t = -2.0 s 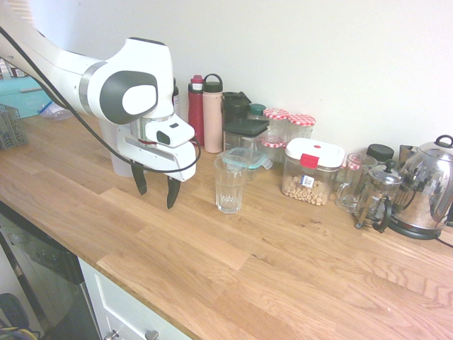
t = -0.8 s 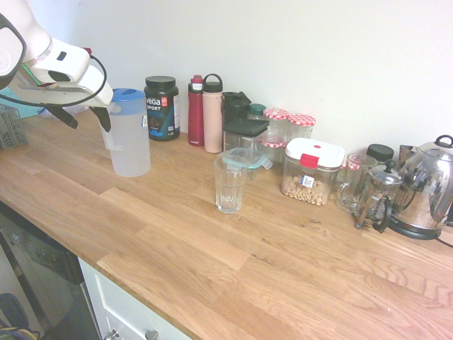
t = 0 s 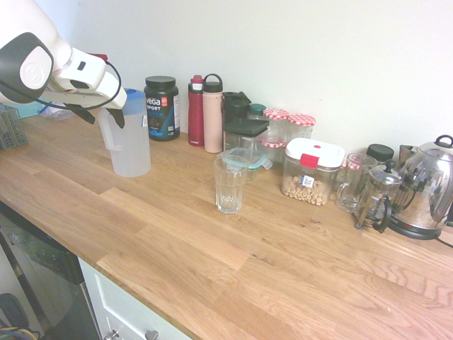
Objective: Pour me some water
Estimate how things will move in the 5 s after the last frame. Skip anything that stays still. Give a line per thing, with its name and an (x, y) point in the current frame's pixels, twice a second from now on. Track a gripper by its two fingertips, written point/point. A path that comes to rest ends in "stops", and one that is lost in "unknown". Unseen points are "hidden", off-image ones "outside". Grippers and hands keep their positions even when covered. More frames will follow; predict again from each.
translucent pitcher with blue lid: (127, 132) (127, 132) (128, 132) (128, 132) (125, 132) (112, 133) (108, 135) (136, 164) (196, 209) (250, 208) (257, 197)
gripper: (122, 123)/(94, 120) (124, 123)/(97, 119) (120, 124)/(102, 121) (116, 122)/(110, 121) (112, 123)/(110, 123) (95, 120)/(92, 119) (81, 114)/(78, 113) (99, 138)/(96, 137) (177, 201)/(173, 199) (250, 181)/(245, 180) (260, 170)/(256, 171)

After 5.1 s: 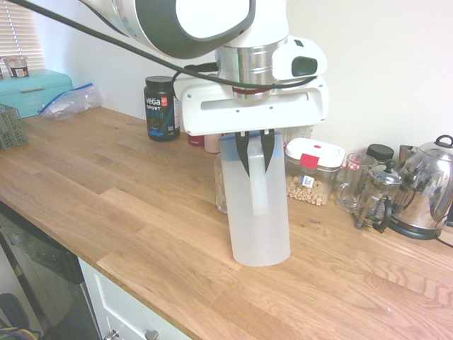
translucent pitcher with blue lid: (256, 195) (259, 199) (260, 185) (266, 181) (268, 183) (265, 194) (245, 183) (258, 172) (230, 131) (186, 124) (143, 133)
gripper: (258, 168)/(254, 168) (261, 164)/(257, 165) (256, 139)/(253, 141) (258, 138)/(255, 139) (264, 136)/(261, 138) (278, 151)/(274, 152) (230, 158)/(226, 158) (243, 157)/(239, 156) (209, 109)/(206, 108) (85, 94)/(82, 93) (70, 119)/(68, 118)

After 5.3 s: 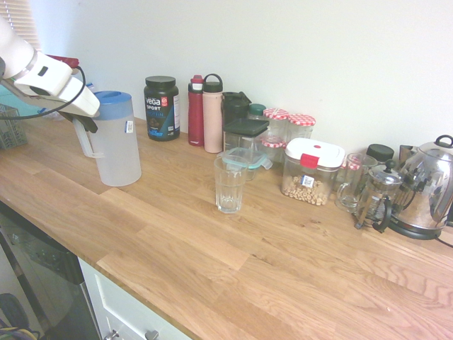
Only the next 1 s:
translucent pitcher with blue lid: (113, 138) (127, 133) (128, 132)
gripper: (94, 128)/(92, 128) (109, 123)/(107, 123) (110, 127)/(103, 125)

